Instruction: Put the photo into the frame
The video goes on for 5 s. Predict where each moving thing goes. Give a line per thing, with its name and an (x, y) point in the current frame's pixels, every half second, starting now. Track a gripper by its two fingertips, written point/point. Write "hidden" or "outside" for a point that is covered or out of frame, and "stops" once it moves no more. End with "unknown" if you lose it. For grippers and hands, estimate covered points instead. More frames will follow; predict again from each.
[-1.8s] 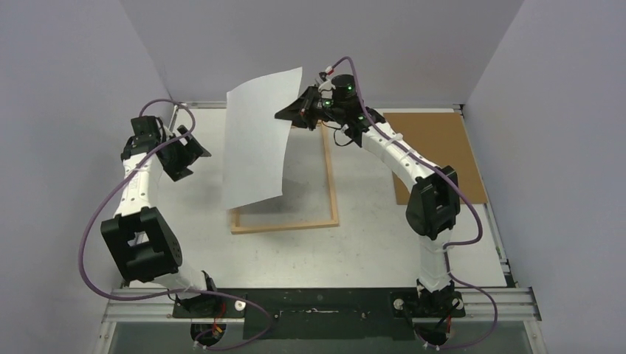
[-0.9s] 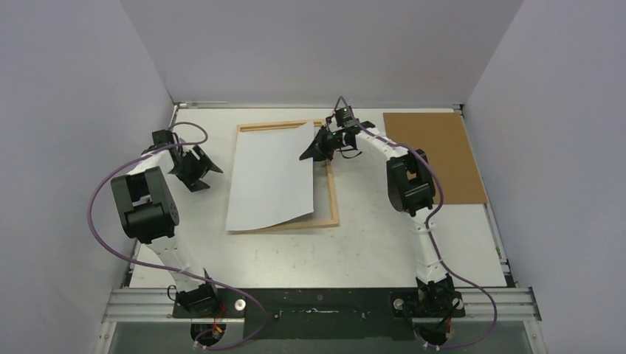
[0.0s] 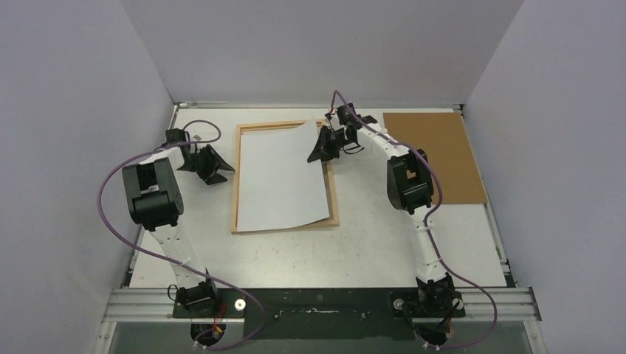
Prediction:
robot's right gripper: (308, 161)/(309, 162) (310, 163)/(311, 164) (310, 163)/(312, 164) (308, 161)/(310, 161) (307, 158)/(309, 159) (307, 157)/(309, 158) (306, 160)/(311, 163) (307, 157)/(318, 162) (321, 144)/(332, 148) (348, 132)/(363, 136) (331, 138)/(349, 141)

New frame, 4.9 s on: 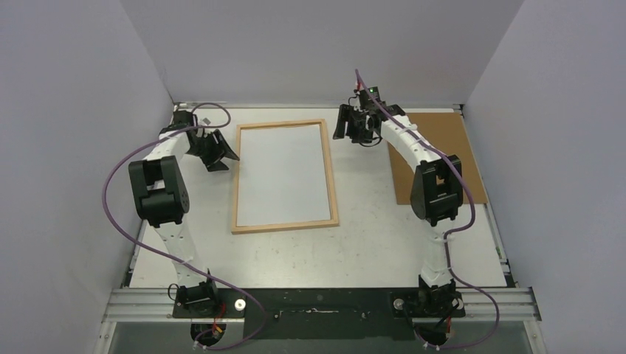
brown backing board: (431, 156) (431, 156) (431, 156) (431, 156) (431, 157) (425, 160) (418, 164) (416, 165) (416, 165) (416, 165) (410, 163)
robot's left gripper: (229, 167)/(238, 159) (224, 168)/(237, 159) (191, 168)/(212, 152) (209, 160)/(229, 144) (262, 138)/(280, 126) (330, 155)/(346, 148) (354, 174)/(370, 170) (357, 186)/(374, 182) (364, 191)/(380, 187) (370, 192)/(382, 186) (362, 183)/(372, 178)
robot's right gripper: (334, 138)/(352, 141) (341, 141)/(360, 141) (412, 147)/(438, 153) (430, 155)/(457, 163) (422, 165)/(446, 177) (408, 172)/(432, 182) (402, 174)/(425, 186) (446, 168)/(470, 185) (452, 174)/(474, 194) (446, 175)/(465, 195) (435, 172)/(452, 192)

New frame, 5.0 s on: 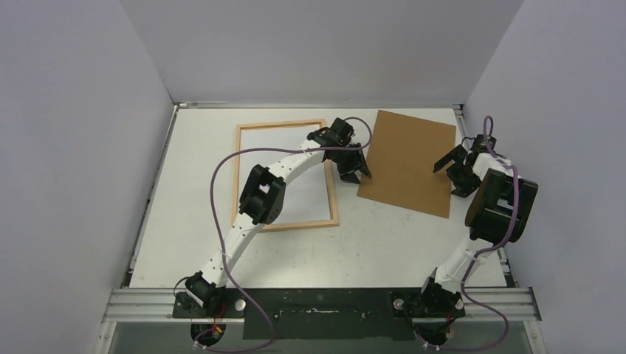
brown backing board: (410, 162) (407, 166) (393, 167) (378, 167) (378, 167) (378, 166) (378, 166) (386, 163) stops
robot's left gripper: (361, 182)/(371, 177) (356, 179)/(367, 175) (337, 180)/(349, 177) (323, 177)/(334, 173) (307, 176)/(323, 171) (317, 176)/(328, 173) (322, 184)/(331, 180) (332, 176)/(335, 174) (335, 172)/(340, 168) (337, 172)/(338, 171) (333, 167)/(333, 166)
robot's right gripper: (434, 172)/(451, 193) (428, 180)/(445, 201) (407, 182)/(426, 202) (395, 182)/(413, 202) (395, 185)/(415, 204) (395, 188)/(415, 205) (395, 188)/(415, 205) (396, 189)/(416, 205) (398, 189)/(418, 205) (399, 189)/(419, 205) (400, 169)/(426, 179)

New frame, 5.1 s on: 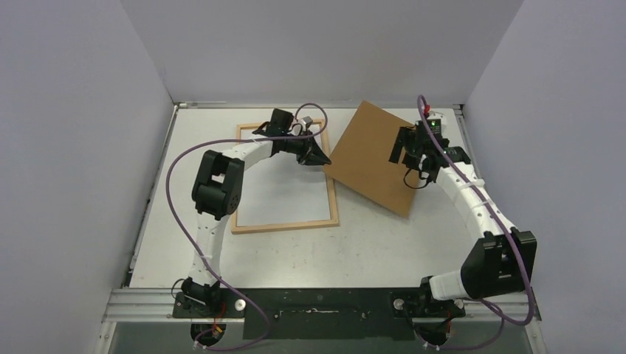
brown backing board: (382, 157) (372, 149) (371, 147) (369, 147) (367, 147) (365, 145) (366, 137) (387, 115) (413, 105) (420, 101) (379, 95)
robot's left gripper: (330, 163)/(331, 162) (324, 152)/(325, 151) (321, 153)/(322, 152) (318, 154)/(319, 152) (318, 151)/(319, 150) (316, 151)/(320, 136) (300, 131)/(302, 112) (265, 113)/(271, 97) (259, 125)/(271, 109) (264, 130)/(274, 108) (289, 136)/(291, 108)
robot's right gripper: (395, 158)/(423, 166) (347, 176)/(373, 159) (351, 191)/(366, 168) (355, 183)/(364, 162) (358, 174)/(361, 167) (362, 165)/(362, 163) (366, 155)/(367, 152) (391, 119)/(394, 117) (422, 111)/(426, 111) (437, 88)/(440, 90) (414, 83)/(416, 86)

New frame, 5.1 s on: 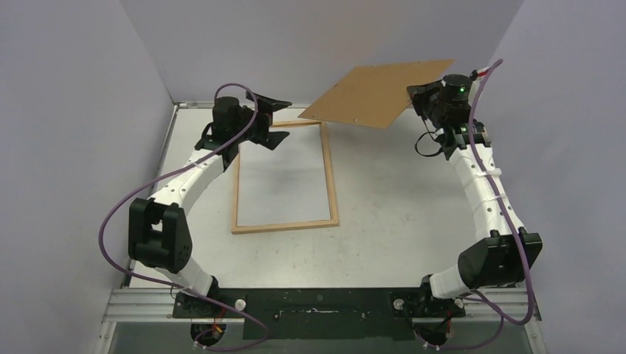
brown backing board: (374, 94) (359, 96) (340, 89) (321, 82) (294, 94) (298, 96) (303, 95) (295, 94) (292, 92) (289, 91) (292, 105)
robot's left gripper: (288, 132)/(290, 103) (306, 126)/(307, 104) (307, 107)/(307, 102) (293, 89)/(293, 88) (270, 93)/(270, 92) (262, 86)/(262, 85) (259, 84)/(259, 84) (252, 75)/(251, 75) (249, 70)/(248, 70) (243, 66)/(242, 65) (241, 84)/(239, 75)
robot's right gripper: (410, 88)/(411, 90) (393, 93)/(394, 95) (384, 90)/(384, 93) (382, 88)/(385, 113) (389, 88)/(404, 109) (360, 95)/(376, 106) (355, 79)/(361, 83) (343, 93)/(348, 99) (337, 84)/(336, 85) (337, 86)/(336, 87) (336, 92)/(336, 93)

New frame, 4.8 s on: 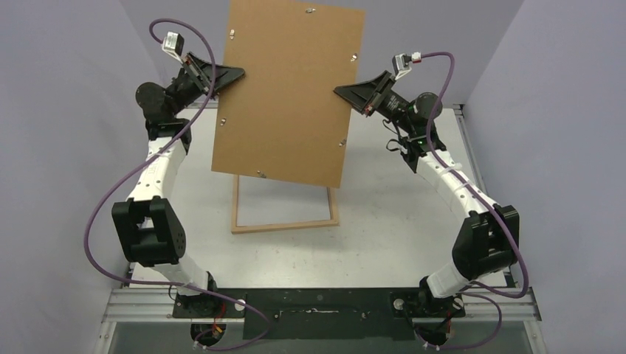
brown backing board: (289, 92) (297, 133) (293, 164) (287, 163) (281, 163) (280, 162) (280, 162) (282, 164) (286, 168) stops
robot's left gripper: (243, 71)/(242, 69) (211, 128)/(213, 112) (214, 175)/(220, 163) (225, 184)/(229, 178) (230, 181)/(232, 177) (231, 180)/(233, 177) stops
robot's right gripper: (337, 89)/(337, 89) (333, 113)/(334, 114) (314, 138)/(316, 140) (308, 140)/(309, 141) (304, 140)/(305, 141) (304, 139)/(305, 141) (305, 140)/(306, 142) (307, 144)/(309, 146) (309, 151)/(320, 158) (315, 156)/(328, 162) (315, 159)/(328, 163)

